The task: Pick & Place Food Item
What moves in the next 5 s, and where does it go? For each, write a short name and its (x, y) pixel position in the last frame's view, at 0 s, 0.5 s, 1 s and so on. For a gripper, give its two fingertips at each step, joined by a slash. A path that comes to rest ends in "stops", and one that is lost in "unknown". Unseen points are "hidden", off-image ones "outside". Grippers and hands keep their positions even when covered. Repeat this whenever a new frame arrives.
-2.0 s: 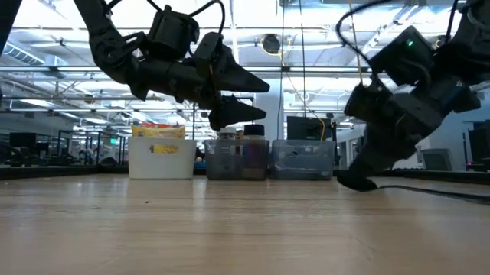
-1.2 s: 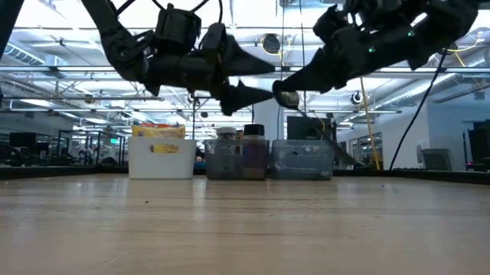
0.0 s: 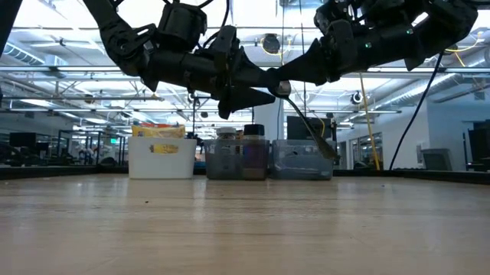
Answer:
metal spoon: (303, 120) (300, 118) (293, 114) (290, 97) (292, 72) (294, 72) (292, 75) (292, 74) (292, 73) (292, 71) (303, 50)
robot's left gripper: (274, 98)/(278, 83) (276, 92)/(276, 91) (275, 94)/(275, 94) (269, 77)/(269, 77) (269, 56)/(269, 55) (271, 59)/(271, 58) (270, 60)/(270, 60) (269, 60)/(269, 60) (269, 60)/(270, 59) (271, 63)/(276, 55) (268, 55)/(272, 40)
robot's right gripper: (275, 74)/(275, 74) (275, 75)/(275, 75) (272, 62)/(273, 67) (275, 61)/(284, 58) (286, 78)/(298, 72) (280, 84)/(294, 75) (286, 82)/(294, 77) (288, 80)/(291, 79) (288, 80)/(289, 80) (288, 79)/(288, 79) (301, 51)/(301, 51)

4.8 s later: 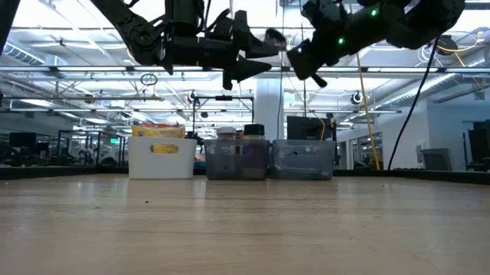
metal spoon: (296, 58) (314, 39) (297, 73) (289, 117) (292, 141) (294, 153) (295, 164) (296, 168) stops
robot's left gripper: (270, 65)/(277, 52) (244, 54)/(247, 42) (216, 53)/(215, 40) (204, 66)/(202, 54) (207, 49)/(203, 34) (208, 50)/(205, 36) (207, 51)/(205, 38) (207, 52)/(204, 38) (205, 53)/(204, 42) (164, 29)/(160, 12) (152, 30)/(140, 6)
robot's right gripper: (292, 65)/(292, 65) (310, 45)/(310, 45) (294, 78)/(294, 77) (285, 120)/(285, 120) (289, 146)/(289, 146) (293, 157)/(293, 157) (290, 164)/(290, 164) (289, 165)/(290, 165) (285, 144)/(289, 145) (282, 96)/(286, 106) (313, 1)/(303, 20)

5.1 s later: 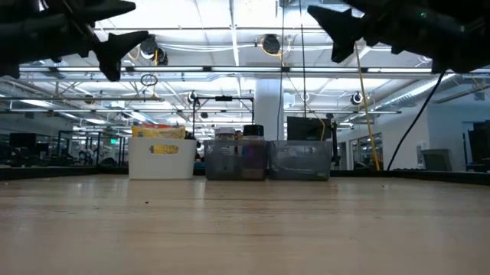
robot's left gripper: (149, 31)/(136, 4) (164, 45)/(155, 17) (189, 66)/(184, 39) (216, 58)/(210, 31) (223, 55)/(213, 26) (226, 60)/(216, 36) (221, 51)/(208, 21) (210, 40)/(195, 2) (197, 30)/outside (192, 30)/outside (207, 43)/(196, 7)
robot's right gripper: outside/(307, 11) outside/(320, 3) (336, 14)/(316, 37) (409, 142)/(388, 158) outside outside outside outside outside outside (406, 85)/(406, 86)

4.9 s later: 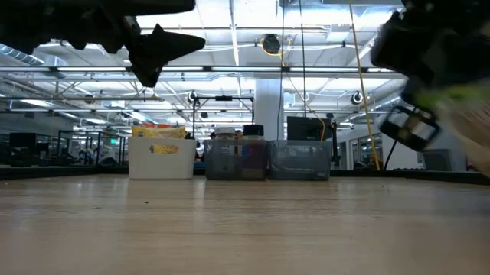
yellow and green ramen packet: (473, 127) (368, 118) (284, 109) (282, 116) (287, 131) (280, 126) (280, 109) (281, 108) (281, 112) (272, 116) (264, 121)
robot's left gripper: (203, 40)/(192, 2) (238, 53)/(240, 31) (246, 48)/(253, 28) (266, 84)/(277, 68) (259, 76)/(270, 62) (260, 75)/(271, 57) (259, 76)/(272, 59) (259, 91)/(273, 75) (262, 87)/(269, 79) (266, 83)/(266, 83) (265, 83)/(265, 83)
robot's right gripper: (444, 110)/(444, 110) (325, 80)/(325, 80) (295, 51)/(295, 51) (287, 60)/(287, 60) (290, 85)/(290, 85) (287, 81)/(287, 81) (283, 56)/(283, 56) stops

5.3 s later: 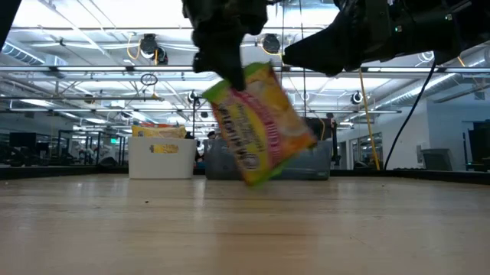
yellow and green ramen packet: (259, 123) (201, 95) (185, 76) (181, 72) (178, 77) (167, 100) (156, 124) (158, 140) (161, 144) stops
robot's left gripper: (248, 90)/(248, 90) (187, 65)/(187, 65) (175, 50)/(175, 50) (166, 61)/(166, 61) (166, 55)/(166, 55) (149, 79)/(149, 78) (151, 101)/(151, 100) (157, 124)/(157, 124) (160, 128)/(161, 128) (157, 130)/(161, 125) (168, 97)/(172, 90)
robot's right gripper: (286, 53)/(284, 59) (292, 71)/(287, 79) (287, 75)/(285, 80) (279, 68)/(280, 72) (277, 65)/(278, 70) (277, 64)/(278, 69) (277, 63)/(278, 69) (277, 64)/(278, 69) (277, 71)/(279, 75) (277, 71)/(279, 75) (278, 74)/(279, 78)

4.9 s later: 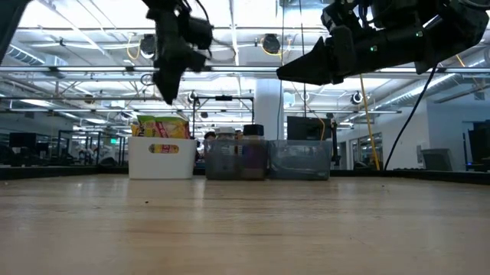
robot's left gripper: (164, 108)/(169, 101) (167, 48)/(170, 36) (137, 55)/(136, 40) (145, 53)/(138, 36) (142, 44)/(130, 28) (141, 53)/(128, 38) (135, 68)/(123, 54) (128, 75)/(115, 62) (130, 81)/(122, 68) stops
robot's right gripper: (277, 73)/(279, 77) (278, 75)/(279, 78) (277, 72)/(279, 76) (316, 22)/(313, 34) (362, 32)/(354, 45) (373, 46)/(363, 58) (383, 56)/(372, 68) (385, 70)/(374, 80) stops

